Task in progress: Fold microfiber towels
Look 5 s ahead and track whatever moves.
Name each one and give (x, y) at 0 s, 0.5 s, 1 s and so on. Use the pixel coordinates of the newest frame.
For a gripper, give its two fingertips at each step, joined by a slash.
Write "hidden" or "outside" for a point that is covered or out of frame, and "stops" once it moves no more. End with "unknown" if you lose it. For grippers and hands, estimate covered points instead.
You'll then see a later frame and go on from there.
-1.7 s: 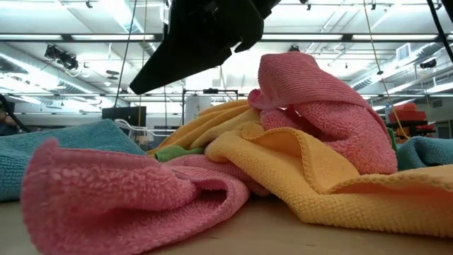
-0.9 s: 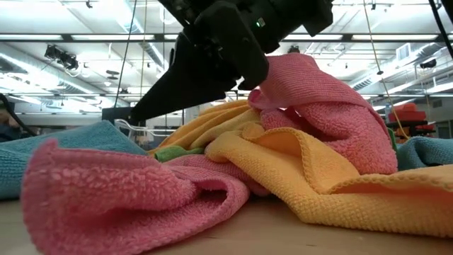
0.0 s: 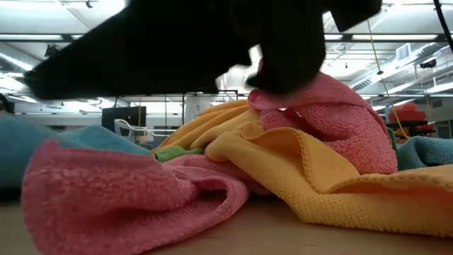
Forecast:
blue microfiber towel: (50, 151) (41, 132) (37, 104) (46, 93) (69, 73) (95, 48) (122, 19) (116, 26) (150, 10) hidden hidden
robot's right gripper: (24, 94)/(49, 79) outside/(17, 50) outside/(24, 92) outside/(8, 105) (27, 13)/(30, 14) outside outside outside outside outside outside

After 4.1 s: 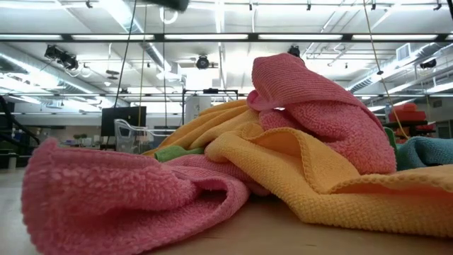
blue microfiber towel: (164, 3) hidden hidden hidden hidden hidden (137, 32) (79, 93) (71, 114) (71, 116) (76, 131)
robot's left gripper: outside outside outside outside outside outside outside (24, 108)/(23, 103) outside outside outside
robot's right gripper: outside outside outside outside outside outside outside (91, 102)/(93, 101) (88, 90)/(90, 92) (77, 100)/(80, 101) (98, 126)/(100, 126)

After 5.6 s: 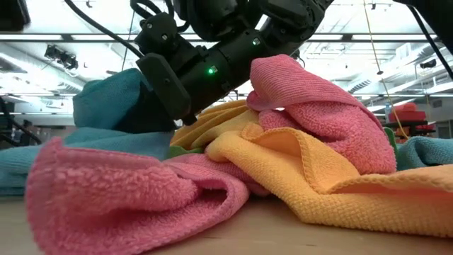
blue microfiber towel: (92, 142) (96, 143) (100, 142) (101, 140) (102, 137) (103, 137) (110, 142) (110, 145) (116, 143) (124, 140) (118, 137)
pink fluffy towel: (131, 198) (131, 198) (131, 198) (131, 198) (131, 198) (131, 198) (131, 198) (131, 198) (131, 198) (131, 198) (181, 197)
robot's left gripper: outside (62, 107)/(48, 101) (59, 183)/(53, 186) (50, 187)/(46, 190) (50, 188)/(46, 190) (51, 188)/(47, 190) (59, 115)/(53, 115) (103, 157)/(103, 158) (97, 173)/(97, 174) (98, 174)/(98, 174) (84, 122)/(82, 122)
robot's right gripper: (112, 137)/(114, 137) (115, 137)/(117, 137) (114, 136)/(116, 136) (113, 128)/(115, 126) (116, 113)/(119, 114) (118, 117)/(121, 117) (121, 124)/(124, 123) (123, 132)/(126, 132) (128, 135)/(130, 134) (136, 139)/(138, 136) (133, 143)/(133, 138)

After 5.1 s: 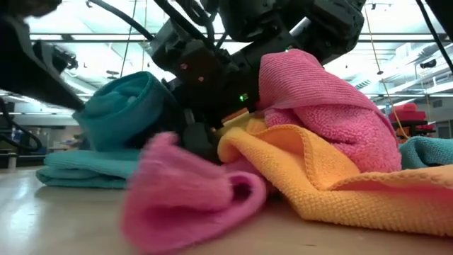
blue microfiber towel: (117, 137) (113, 138) (103, 140) (104, 138) (106, 137) (104, 137) (110, 137) (112, 149) (105, 160) (101, 166) (97, 169)
pink fluffy towel: (191, 197) (225, 198) (225, 197) (225, 197) (225, 197) (225, 197) (225, 197) (225, 197) (221, 198) stops
robot's left gripper: (83, 105)/(82, 104) (109, 86)/(108, 85) (114, 100)/(114, 99) (111, 100)/(110, 99) (110, 100)/(109, 100) (106, 103)/(106, 103) (104, 103)/(104, 103) (100, 105)/(99, 105) (104, 96)/(103, 95) (120, 94)/(119, 92) (107, 114)/(104, 111)
robot's right gripper: (129, 147)/(129, 143) (129, 166)/(128, 149) (124, 170)/(122, 152) (126, 171)/(127, 151) (131, 171)/(133, 153) (128, 164)/(129, 149) (119, 127)/(123, 121) (98, 101)/(112, 112) (110, 161)/(124, 162) (76, 115)/(97, 127) (122, 39)/(130, 68)

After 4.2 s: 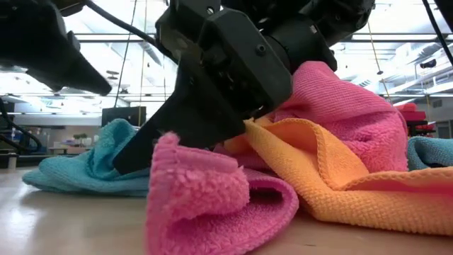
blue microfiber towel: (103, 164) (99, 167) (96, 170) (92, 173) (104, 150) (98, 148) (88, 152) (81, 153) (79, 151) (76, 151) (74, 152)
robot's left gripper: (111, 89)/(110, 87) (123, 101)/(122, 100) (76, 149)/(72, 147) (51, 163)/(48, 162) (65, 92)/(57, 91) (81, 82)/(65, 84) (114, 142)/(109, 145) outside (51, 72)/(49, 72) outside outside
robot's right gripper: (120, 171)/(132, 170) (76, 103)/(96, 119) (113, 76)/(127, 95) (109, 175)/(130, 163) (122, 105)/(139, 111) (128, 58)/(147, 69) (142, 43)/(166, 57) (144, 42)/(165, 62) outside/(141, 15) (160, 65)/(162, 68) outside

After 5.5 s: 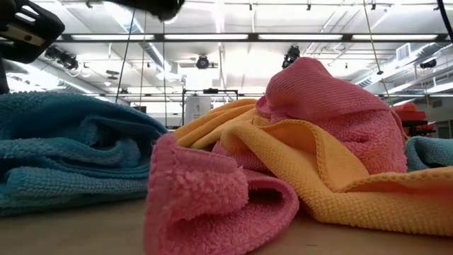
blue microfiber towel: (74, 152) (68, 155) (64, 160) (69, 130) (101, 71) (150, 78) (173, 90) (173, 79) (171, 103) (173, 111) (176, 98)
pink fluffy towel: (219, 198) (219, 202) (223, 203) (217, 201) (200, 204) stops
robot's left gripper: (0, 95)/outside (15, 129)/(10, 129) outside outside outside (63, 65)/(60, 66) (129, 102)/(129, 102) (137, 88)/(136, 89) (158, 80)/(156, 81) (168, 77)/(168, 77) (168, 70)/(169, 78)
robot's right gripper: outside (30, 199)/(47, 128) (77, 201)/(74, 151) (77, 180)/(77, 173) (115, 40)/(115, 38) (157, 82)/(158, 81) (183, 98)/(184, 97) (172, 65)/(172, 64) (179, 97)/(178, 96) (176, 104)/(176, 102) (182, 103)/(181, 102)

